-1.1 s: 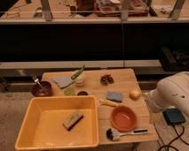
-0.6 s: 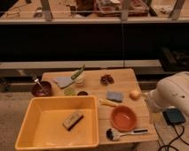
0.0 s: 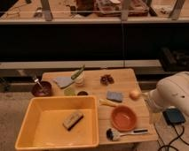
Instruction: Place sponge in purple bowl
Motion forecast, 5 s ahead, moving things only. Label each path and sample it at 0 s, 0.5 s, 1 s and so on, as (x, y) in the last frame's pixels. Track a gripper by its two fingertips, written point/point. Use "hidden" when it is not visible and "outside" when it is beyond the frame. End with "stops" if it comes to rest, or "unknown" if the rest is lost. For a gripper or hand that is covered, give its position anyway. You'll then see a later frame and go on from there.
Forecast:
robot's right gripper: (150, 120)/(141, 96) (150, 120)/(141, 96) (151, 118)/(141, 94) (142, 100)/(134, 80) (138, 94)/(130, 75) (132, 95)/(125, 76) (119, 96)/(112, 79) (116, 98)/(109, 82) (115, 100)/(108, 84) (116, 101)/(109, 86) (115, 98)/(111, 90)

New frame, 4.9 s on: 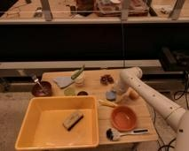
blue sponge: (113, 95) (113, 90) (113, 81) (106, 78) (100, 75) (93, 72) (73, 69) (61, 67) (59, 68) (51, 72) (44, 76)
robot's right gripper: (115, 99)/(110, 90) (115, 92)/(113, 88) (115, 81)/(113, 77) (109, 76)/(106, 72) (109, 76)/(106, 72) (95, 72)/(92, 68) (75, 68)/(71, 64) (65, 66)/(60, 62) (62, 67)/(58, 63) (50, 69)/(46, 66) (47, 74)/(42, 71)

